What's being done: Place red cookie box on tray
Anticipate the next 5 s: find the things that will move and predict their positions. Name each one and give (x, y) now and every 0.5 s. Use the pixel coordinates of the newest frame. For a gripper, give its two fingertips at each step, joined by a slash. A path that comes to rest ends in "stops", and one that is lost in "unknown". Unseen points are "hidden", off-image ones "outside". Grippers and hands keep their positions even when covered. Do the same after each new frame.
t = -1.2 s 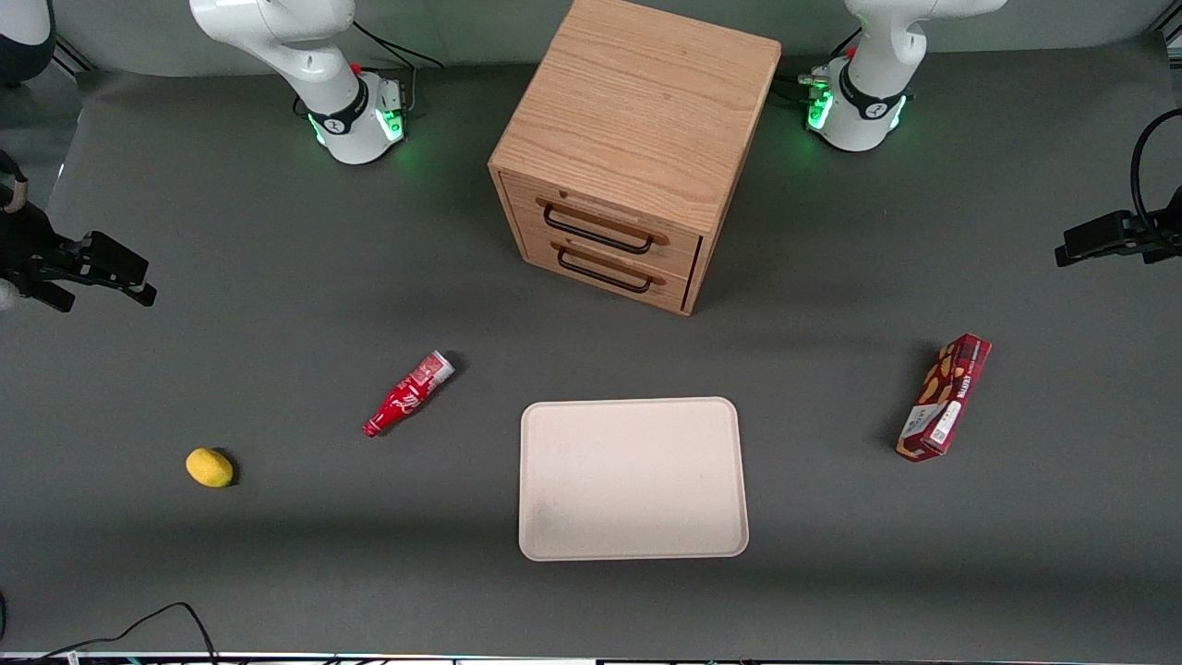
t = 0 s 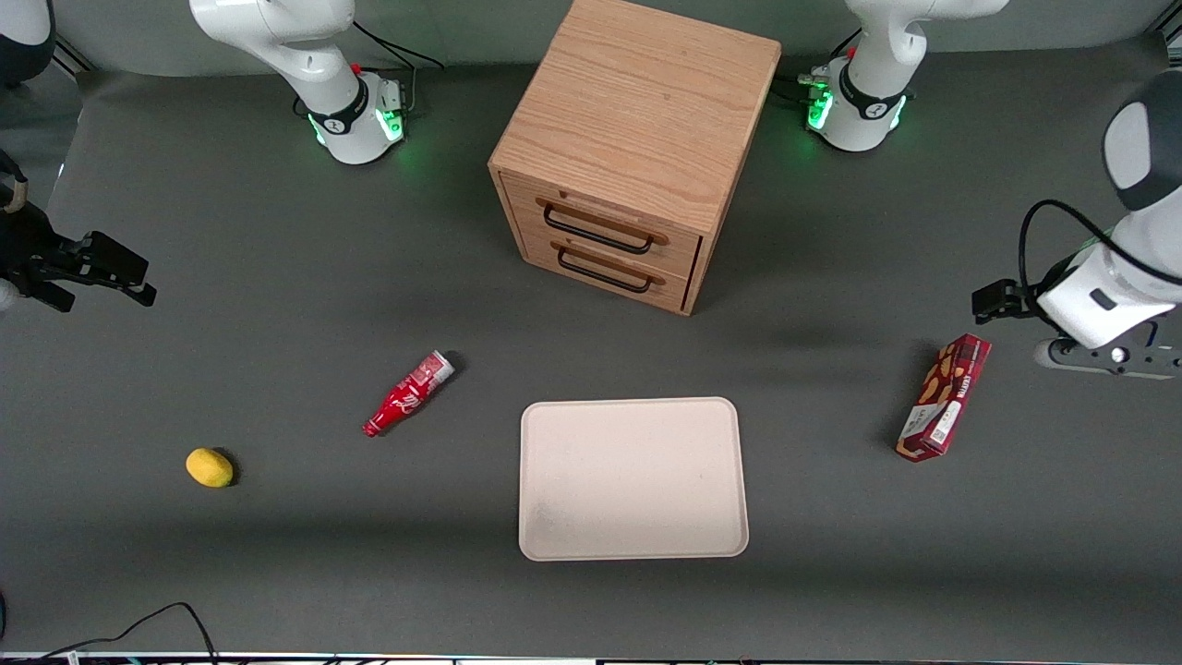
red cookie box: (944, 397) (944, 397) (944, 397) (944, 397) (944, 397) (944, 398) (944, 399) (985, 361) (920, 364) (854, 368) (799, 393)
gripper: (979, 319)/(1053, 325) (951, 363)/(1014, 375) (942, 385)/(999, 400) (921, 384)/(975, 402) (920, 387)/(973, 406) (926, 392)/(964, 405) (945, 402)/(950, 403) (997, 361)/(1002, 363) (1017, 321)/(1023, 323) (873, 360)/(880, 361) (764, 394)/(770, 395)

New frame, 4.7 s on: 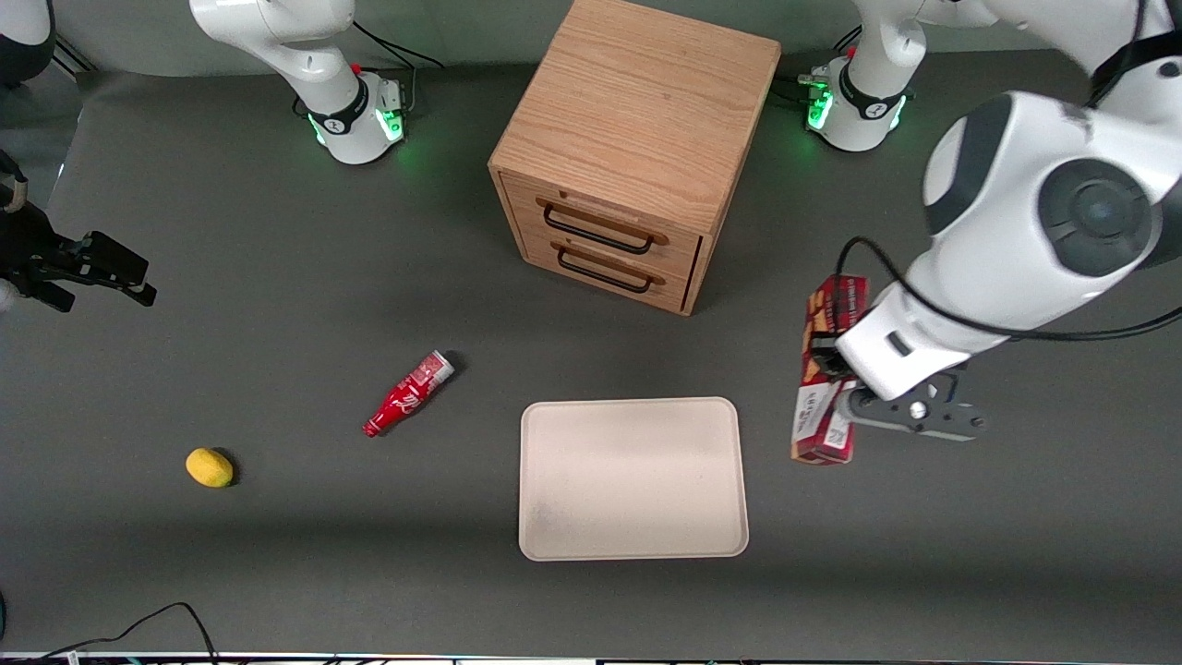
red cookie box: (829, 369) (781, 408) (732, 446) (700, 476) stops
gripper: (830, 377)/(836, 378) (735, 412)/(741, 413) (705, 459)/(710, 459) (700, 482)/(706, 482) (697, 486)/(702, 486) (683, 488)/(712, 490) (672, 483)/(728, 487) (675, 479)/(731, 483) (735, 433)/(800, 439) (901, 368)/(977, 373) (1034, 277)/(1117, 275)

